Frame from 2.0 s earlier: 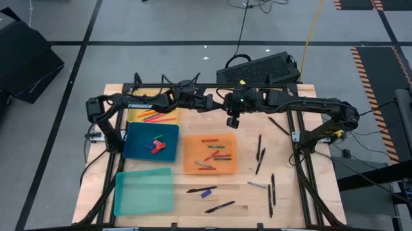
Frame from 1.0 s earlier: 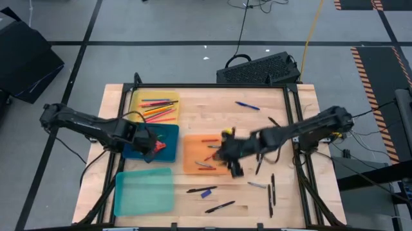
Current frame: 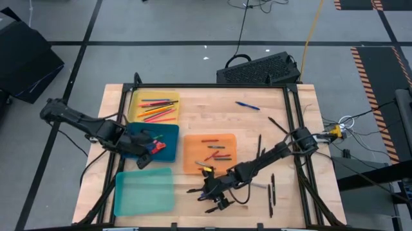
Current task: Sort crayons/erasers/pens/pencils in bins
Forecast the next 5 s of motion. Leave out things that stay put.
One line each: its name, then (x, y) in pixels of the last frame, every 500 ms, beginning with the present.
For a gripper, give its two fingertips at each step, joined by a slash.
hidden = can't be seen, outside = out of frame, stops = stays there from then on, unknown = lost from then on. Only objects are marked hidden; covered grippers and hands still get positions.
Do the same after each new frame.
blue eraser: (206, 193) (206, 193) hidden hidden hidden hidden hidden (184, 164) (179, 149) stops
robot's left gripper: (149, 152)/(153, 159) (147, 156)/(151, 162) (150, 154)/(153, 161) (152, 155)/(155, 161) (152, 153)/(153, 160) (152, 153)/(153, 161) (155, 153)/(156, 161) (176, 154)/(174, 165) (183, 141)/(181, 152) (182, 146)/(181, 150) (181, 140)/(179, 151)
robot's right gripper: (206, 197)/(202, 190) (207, 194)/(205, 189) (200, 205)/(196, 197) (208, 200)/(204, 193) (206, 195)/(202, 188) (206, 194)/(204, 189) (205, 191)/(204, 190) (186, 167)/(186, 166) (177, 151)/(177, 150) (176, 147)/(176, 146) (177, 146)/(177, 146)

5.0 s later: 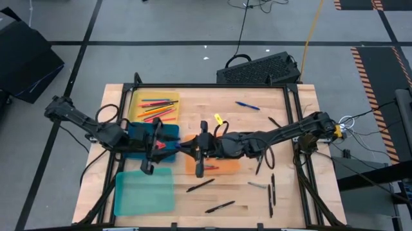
blue eraser: (179, 146) (178, 143) (176, 142) hidden (152, 146) hidden hidden (147, 152) stops
blue pen: (247, 105) (247, 105) (247, 105) (247, 105) (247, 105) (247, 105) (247, 105) (247, 105) (248, 104) (248, 102) (231, 103)
robot's left gripper: (181, 140)/(179, 151) (180, 139)/(179, 149) (179, 140)/(179, 141) (157, 131)/(157, 131) (147, 147)/(147, 147) (148, 143)/(151, 149) (155, 132)/(160, 140) (162, 111)/(168, 116) (163, 95)/(168, 98) (165, 91)/(169, 96) (158, 96)/(161, 104)
robot's right gripper: (177, 146)/(177, 146) (175, 145)/(176, 144) (175, 145)/(175, 143) (183, 154)/(186, 142) (194, 153)/(196, 142) (207, 141)/(213, 133) (240, 113)/(246, 106) (248, 107)/(252, 101) (250, 109)/(252, 105) (251, 106)/(251, 105) (232, 102)/(232, 102)

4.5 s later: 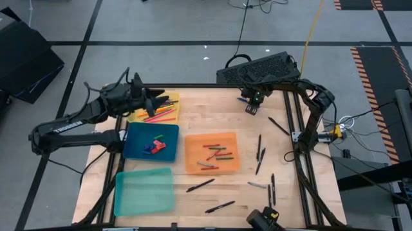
blue pen: (248, 102) (231, 103) (213, 105) (202, 105) (202, 105) (204, 104) (194, 111) (164, 143) (147, 188) (147, 201) hidden
robot's left gripper: (165, 91)/(169, 96) (158, 96)/(161, 104) (178, 97)/(178, 107) (197, 102)/(195, 112) (205, 105)/(204, 110) (208, 106)/(207, 107) (202, 106)/(202, 107) (166, 138)/(165, 139) (145, 201)/(144, 203) (147, 198)/(147, 200) (136, 190)/(137, 196)
robot's right gripper: (251, 106)/(251, 105) (232, 102)/(232, 102) (204, 108)/(205, 107) (202, 112)/(202, 111) (202, 112)/(202, 111) (202, 111)/(202, 109) (202, 114)/(204, 107) (210, 132)/(213, 123) (211, 160)/(214, 151) (206, 198)/(205, 187) (202, 205)/(201, 195)

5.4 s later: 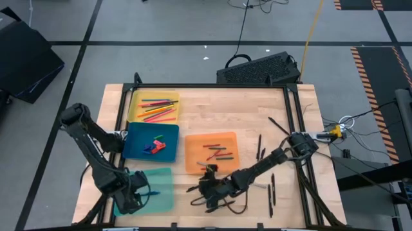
black pen: (200, 185) (202, 188) (204, 190) (204, 195) (202, 183) (198, 167) (199, 162) hidden hidden hidden hidden
robot's left gripper: (134, 189)/(137, 198) (134, 188)/(138, 197) (136, 190)/(139, 199) (153, 190)/(156, 195) (162, 167)/(164, 173) (190, 156)/(191, 171) (201, 151)/(202, 160) (199, 157)/(199, 159) (162, 185)/(162, 186) (149, 188)/(149, 190) (141, 182)/(142, 190)
robot's right gripper: (199, 189)/(199, 179) (211, 190)/(209, 186) (211, 190)/(211, 188) (210, 191)/(210, 190) (209, 187)/(209, 185) (203, 172)/(203, 170) (202, 163)/(202, 162) (201, 163)/(202, 158) (218, 190)/(217, 180) (229, 212)/(225, 203) (228, 208)/(226, 202)

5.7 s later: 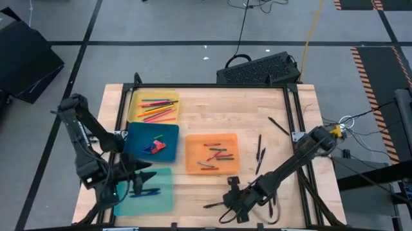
black pen: (145, 191) (145, 191) (145, 191) (145, 191) hidden hidden hidden (144, 181) hidden hidden hidden
black pen: (218, 204) (208, 158) (199, 150) (199, 150) hidden hidden hidden (142, 176) hidden hidden hidden
black pen: (274, 189) (274, 189) (274, 189) (274, 189) (274, 189) (274, 189) hidden hidden hidden hidden (256, 171)
robot's left gripper: (153, 164)/(157, 172) (179, 149)/(180, 168) (196, 140)/(193, 157) (199, 140)/(198, 146) (188, 155)/(188, 157) (148, 193)/(148, 194) (144, 187)/(144, 190) (140, 176)/(141, 184) (143, 169)/(145, 179) (142, 170)/(145, 180) (161, 176)/(163, 186)
robot's right gripper: (226, 203)/(226, 202) (214, 163)/(214, 162) (199, 151)/(199, 149) (197, 151)/(197, 150) (207, 153)/(208, 143) (233, 159)/(234, 149) (254, 190)/(255, 181) (267, 196)/(275, 191) (271, 184)/(277, 184) (277, 180)/(279, 180) (269, 170)/(270, 170)

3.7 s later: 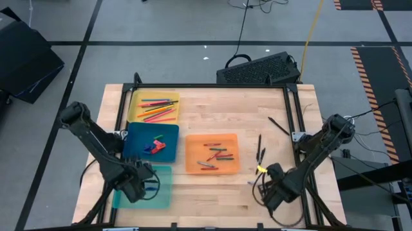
black pen: hidden hidden hidden (256, 171) (237, 161) (218, 151) (200, 155) (164, 175) (144, 185) stops
robot's left gripper: (142, 171)/(144, 181) (142, 170)/(145, 180) (144, 170)/(147, 180) (177, 174)/(178, 185) (205, 154)/(205, 165) (213, 146)/(215, 155) (212, 152)/(212, 153) (151, 187)/(151, 189) (138, 183)/(138, 185) (137, 181)/(137, 185) (136, 182)/(137, 192)
robot's right gripper: (275, 186)/(283, 183) (272, 182)/(277, 181) (276, 177)/(277, 177) (255, 163)/(256, 163) (223, 138)/(223, 137) (213, 143)/(213, 142) (212, 147)/(213, 144) (226, 184)/(227, 175) (242, 215)/(245, 210) (260, 211)/(267, 210) (267, 202)/(273, 201)

